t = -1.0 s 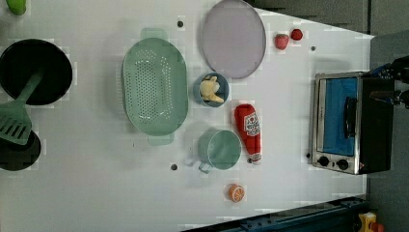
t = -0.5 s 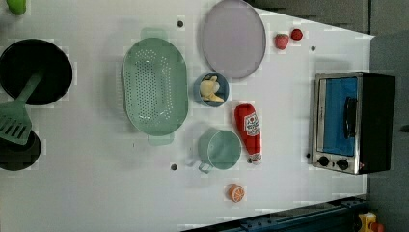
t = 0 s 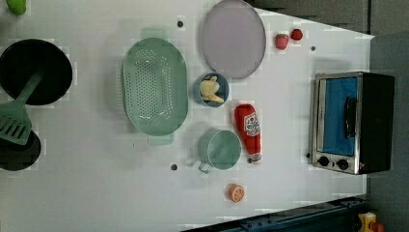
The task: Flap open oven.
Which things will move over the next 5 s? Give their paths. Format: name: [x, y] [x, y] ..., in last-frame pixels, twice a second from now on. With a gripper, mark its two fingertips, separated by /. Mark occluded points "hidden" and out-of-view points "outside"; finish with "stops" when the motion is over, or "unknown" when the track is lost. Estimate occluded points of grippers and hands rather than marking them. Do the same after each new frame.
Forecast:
blue toaster oven door: [339, 117] [339, 117] [339, 117] [339, 117] [339, 117] [339, 117] [339, 117] [330, 117] [319, 116] [307, 115] [306, 115]
robot gripper: outside [395, 136]/[398, 142] [385, 131]/[387, 135] [375, 126]/[376, 129] [367, 123]/[368, 125] [360, 121]/[360, 124] [352, 120]/[352, 123] [329, 119]/[329, 122] [301, 119]/[301, 122] [270, 121]/[270, 125] [258, 119]/[258, 123]

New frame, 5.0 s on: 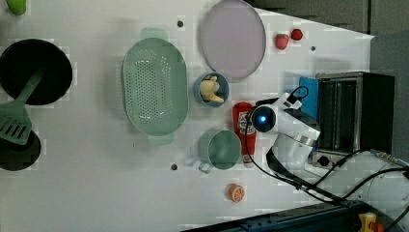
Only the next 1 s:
robot gripper: [257, 119]/[257, 122] [278, 107]/[278, 111] [339, 96]/[340, 99]

